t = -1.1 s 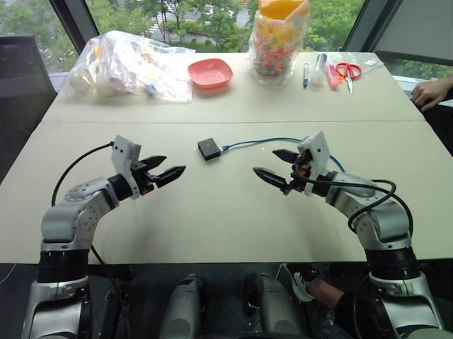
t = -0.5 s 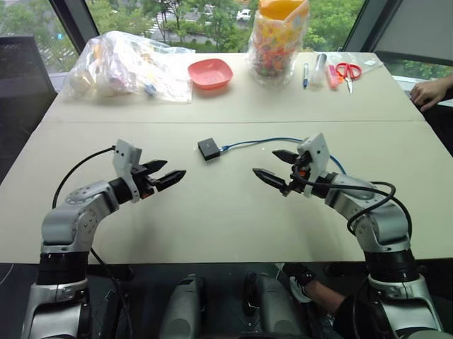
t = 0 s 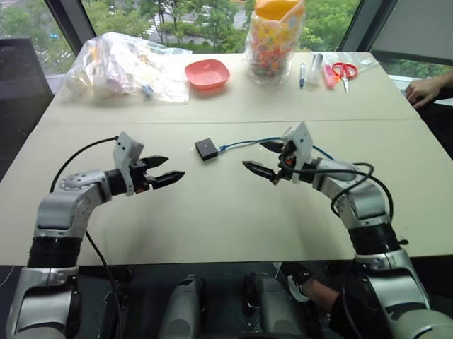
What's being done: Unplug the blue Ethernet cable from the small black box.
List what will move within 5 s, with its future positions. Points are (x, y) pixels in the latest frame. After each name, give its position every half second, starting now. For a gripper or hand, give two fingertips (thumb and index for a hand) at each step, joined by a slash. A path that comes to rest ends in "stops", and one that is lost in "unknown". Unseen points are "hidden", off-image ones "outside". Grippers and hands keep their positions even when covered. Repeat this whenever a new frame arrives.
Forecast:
small black box: (206, 149) (201, 150) (201, 149) (202, 142) (199, 117) (200, 114) (195, 104) (197, 102) (205, 109) (197, 109) (193, 111)
blue Ethernet cable: (294, 148) (289, 147) (288, 147) (286, 147) (285, 141) (287, 141) (285, 130) (290, 126) (298, 131) (305, 127) (322, 118)
left gripper: (185, 172)/(169, 158) (176, 180)/(159, 165) (171, 187)/(149, 174) (173, 167)/(153, 156) (198, 122)/(191, 116) (205, 113)/(200, 109) (198, 102)/(194, 98) (198, 99)/(195, 95) (206, 106)/(202, 102) (200, 105)/(196, 101) (196, 107)/(192, 103)
right gripper: (241, 162)/(259, 143) (219, 154)/(232, 135) (208, 158)/(214, 146) (211, 152)/(214, 146) (212, 126)/(213, 120) (214, 125)/(215, 116) (215, 123)/(225, 116) (216, 117)/(227, 113) (216, 113)/(219, 110) (225, 107)/(228, 104) (243, 87)/(246, 84)
human hand: (414, 108)/(407, 100) (407, 105)/(399, 97) stops

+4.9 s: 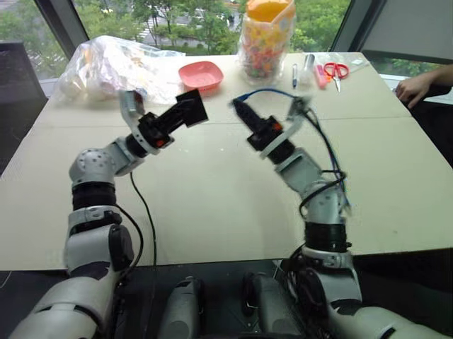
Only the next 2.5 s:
small black box: (192, 108) (199, 121) (209, 129) (218, 133) (232, 138) (232, 160)
blue Ethernet cable: (311, 124) (365, 97) (364, 127) (356, 153) (352, 160) (351, 160)
left gripper: (195, 104)/(191, 100) (201, 119)/(198, 116) (214, 129)/(210, 121) (224, 133)/(219, 124) (238, 135)/(230, 126) (243, 143)/(224, 129)
right gripper: (233, 102)/(236, 99) (281, 26)/(286, 23) (291, 99)/(293, 92) (280, 135)/(301, 122) (249, 157)/(271, 154) (259, 148)/(281, 145)

